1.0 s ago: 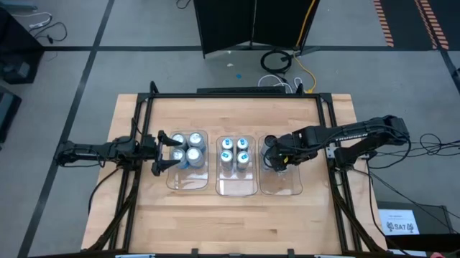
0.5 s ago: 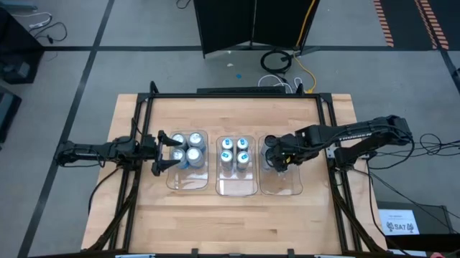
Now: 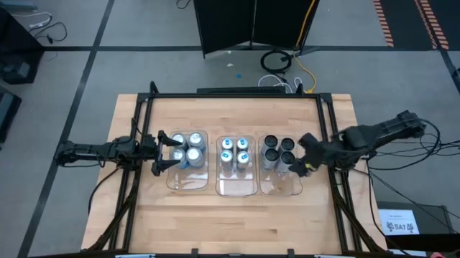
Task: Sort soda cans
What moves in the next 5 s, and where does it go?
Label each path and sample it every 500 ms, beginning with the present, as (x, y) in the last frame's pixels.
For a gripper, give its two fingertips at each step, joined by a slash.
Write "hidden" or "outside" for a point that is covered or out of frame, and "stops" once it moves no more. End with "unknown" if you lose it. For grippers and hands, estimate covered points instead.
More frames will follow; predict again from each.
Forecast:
robot's left gripper: (182, 145)/(181, 161) (182, 145)/(181, 161) (182, 145)/(181, 161) (182, 145)/(181, 161) (182, 145)/(181, 161) (182, 145)/(181, 161) (182, 144)/(180, 161) (180, 134)/(182, 151) stops
robot's right gripper: (288, 168)/(299, 161) (289, 160)/(296, 144) (276, 154)/(278, 136) (284, 158)/(285, 140) (288, 160)/(287, 143) stops

